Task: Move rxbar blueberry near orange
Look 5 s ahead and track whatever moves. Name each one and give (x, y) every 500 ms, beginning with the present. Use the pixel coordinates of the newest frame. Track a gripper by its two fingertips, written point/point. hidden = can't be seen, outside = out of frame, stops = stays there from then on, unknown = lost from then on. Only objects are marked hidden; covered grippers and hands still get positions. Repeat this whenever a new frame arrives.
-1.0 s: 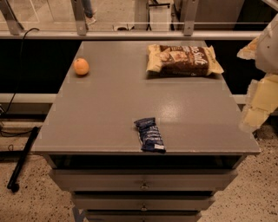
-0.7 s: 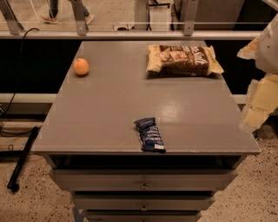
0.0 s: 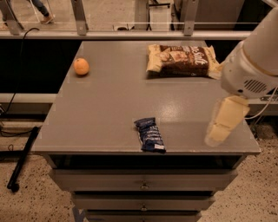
blue rxbar snack bar: (150, 135) (150, 135) (150, 135) (150, 135) (151, 137) (154, 139) (159, 141) (155, 134) (152, 129) (141, 119) (120, 103)
robot gripper with yellow fingers: (212, 144)/(209, 75) (179, 156)/(181, 88) (151, 172)/(157, 101) (139, 172)/(144, 110) (136, 161)/(138, 120) (137, 149)/(135, 128) (139, 138)/(138, 131) (135, 129)/(134, 122) (132, 122)/(132, 115) (122, 112)/(122, 106) (103, 98)/(103, 92)

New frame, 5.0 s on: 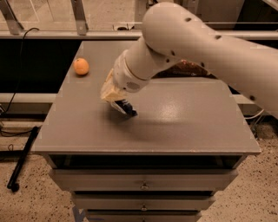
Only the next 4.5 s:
blue rxbar snack bar: (120, 103) (104, 90) (96, 81) (98, 79) (100, 78) (101, 78) stops
robot gripper with yellow fingers: (103, 98)/(103, 92) (88, 86)/(87, 80) (79, 77)/(79, 72) (81, 75)/(81, 70) (83, 75)/(83, 69) (85, 77)/(84, 66) (87, 85)/(84, 59) (94, 90)/(91, 43) (107, 83)/(107, 33) (122, 74)/(127, 23)

